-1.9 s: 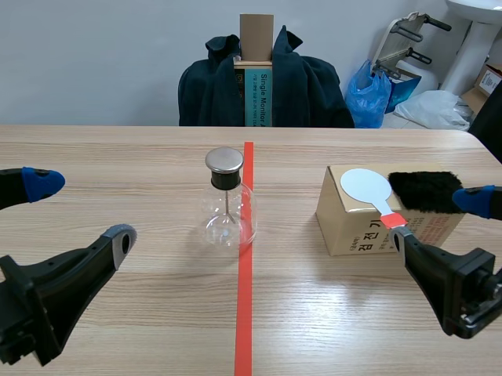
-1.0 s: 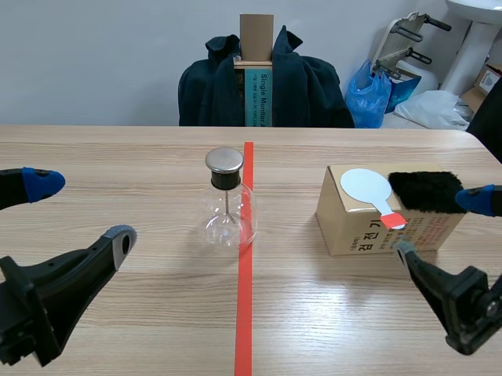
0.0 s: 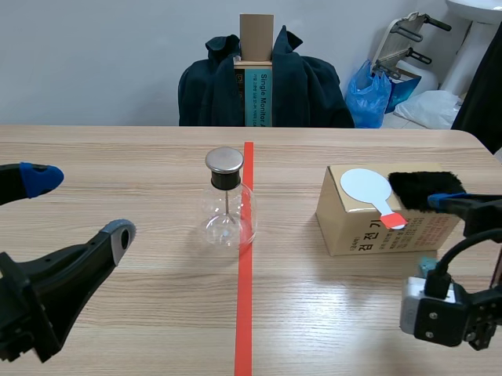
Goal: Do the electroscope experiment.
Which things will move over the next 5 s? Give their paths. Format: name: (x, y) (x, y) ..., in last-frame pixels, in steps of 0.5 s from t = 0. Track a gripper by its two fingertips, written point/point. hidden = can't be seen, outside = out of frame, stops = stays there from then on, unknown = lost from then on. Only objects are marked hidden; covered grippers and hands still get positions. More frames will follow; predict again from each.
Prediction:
white plastic paddle with red-taped handle: (371, 194) (371, 194) (370, 194) (369, 194) (369, 194) (380, 182) hidden hidden hidden hidden (277, 139)
robot's left gripper: (53, 177)/(119, 220) (55, 180)/(121, 227) (55, 177)/(121, 224) (55, 177)/(121, 224) (55, 177)/(121, 224) (55, 177)/(121, 224) (55, 177)/(121, 224) (109, 243)/(109, 243) (170, 221)/(170, 221) (184, 222)/(184, 222) (183, 221)/(183, 221)
robot's right gripper: (420, 263)/(431, 207) (397, 265)/(408, 207) (371, 254)/(382, 197) (379, 245)/(386, 204) (382, 222)/(382, 221) (408, 192)/(408, 191) outside outside outside (362, 0)/outside (292, 158)/(293, 157)

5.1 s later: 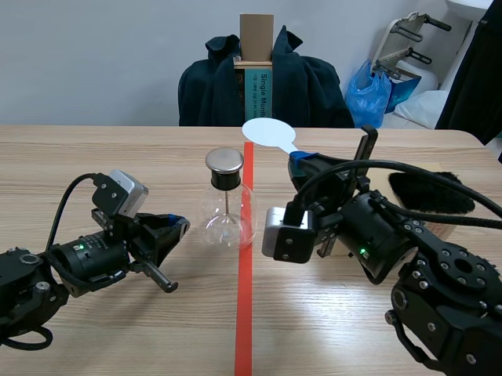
white plastic paddle with red-taped handle: (277, 139) (259, 147) (241, 154) (246, 156) (271, 148) (290, 145) (257, 155) (235, 164) (255, 156) (302, 143) hidden
robot's right gripper: (293, 162)/(293, 161) (279, 169)/(279, 168) (262, 178)/(262, 176) (264, 180)/(264, 179) (298, 166)/(299, 165) (310, 164)/(310, 163) (274, 178)/(274, 177) (261, 186)/(261, 185) (276, 177)/(276, 176) (314, 161)/(314, 160) (414, 36)/(415, 35)

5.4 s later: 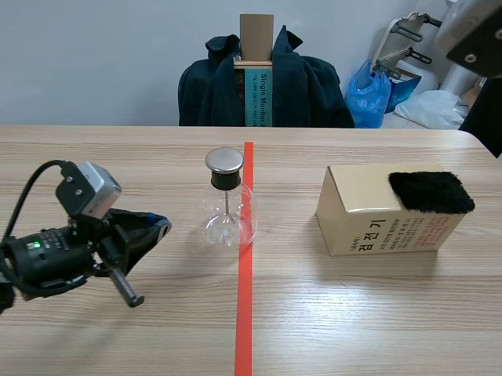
white plastic paddle with red-taped handle: hidden hidden (458, 190) (445, 195) (421, 199) (433, 199) (451, 198) (439, 196) (429, 198) (432, 198) (450, 181)
robot's left gripper: (164, 221)/(164, 221) (111, 208)/(123, 246) (91, 205)/(119, 266) (83, 188)/(122, 246) (72, 182)/(123, 233) (70, 183)/(123, 240) stops
robot's right gripper: outside outside (485, 198)/(486, 197) (465, 221)/(466, 220) (445, 224)/(446, 224) (464, 228)/(465, 227) (437, 230)/(437, 229) (464, 223)/(464, 222) (450, 226)/(451, 225) (445, 228)/(445, 227) (470, 204)/(471, 203)

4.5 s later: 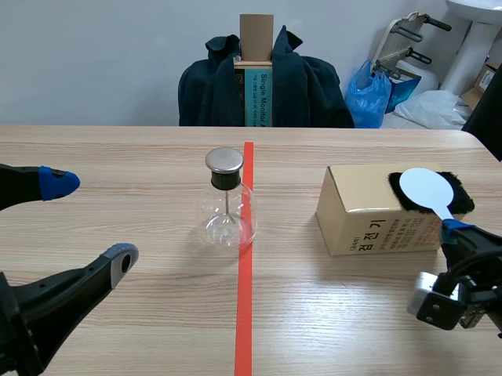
white plastic paddle with red-taped handle: (432, 198) (450, 181) hidden hidden hidden hidden hidden (288, 113) (281, 135) (262, 153) (246, 159)
robot's left gripper: (69, 183)/(123, 240) (69, 183)/(123, 240) (71, 185)/(124, 247) (94, 210)/(94, 210) (159, 222)/(159, 222) (172, 219)/(172, 219) (177, 219)/(177, 219) stops
robot's right gripper: (445, 228)/(445, 227) (470, 204)/(471, 203) outside outside outside outside outside (304, 138)/(305, 137) (298, 169)/(299, 168) (283, 177)/(284, 176) (267, 186)/(267, 185)

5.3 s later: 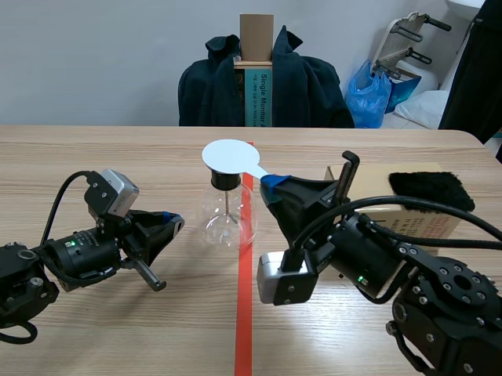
white plastic paddle with red-taped handle: (240, 163) (257, 156) (300, 139) (269, 147) (249, 152) (274, 146) (298, 141) (299, 141) (265, 150) (245, 156) (245, 156)
robot's right gripper: (266, 187)/(266, 186) (279, 180)/(279, 179) (313, 160)/(313, 160) (292, 167)/(293, 166) (267, 180)/(267, 179) (265, 181)/(265, 180) (306, 162)/(306, 161) (321, 159)/(322, 158) (278, 175)/(278, 174) (269, 180)/(269, 179) (269, 180)/(269, 179)

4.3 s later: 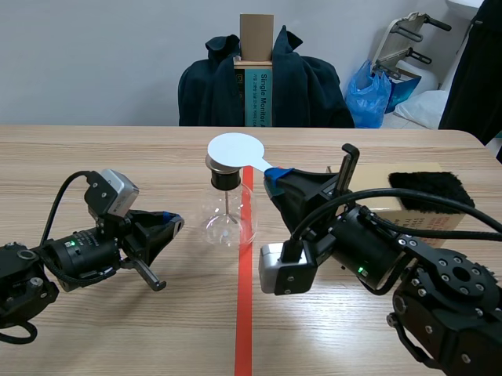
white plastic paddle with red-taped handle: (245, 156) (245, 156) (245, 156) (253, 153) (275, 147) (296, 141) (297, 141) (267, 147) (230, 164) (234, 163) (264, 153)
robot's right gripper: (269, 180)/(269, 179) (269, 180)/(269, 179) (269, 180)/(269, 179) (269, 180)/(269, 179) (269, 180)/(270, 179) (295, 167)/(295, 166) (331, 158)/(331, 157) (286, 171)/(286, 170) (258, 189)/(258, 188) (261, 186)/(261, 185) (304, 164)/(304, 163)

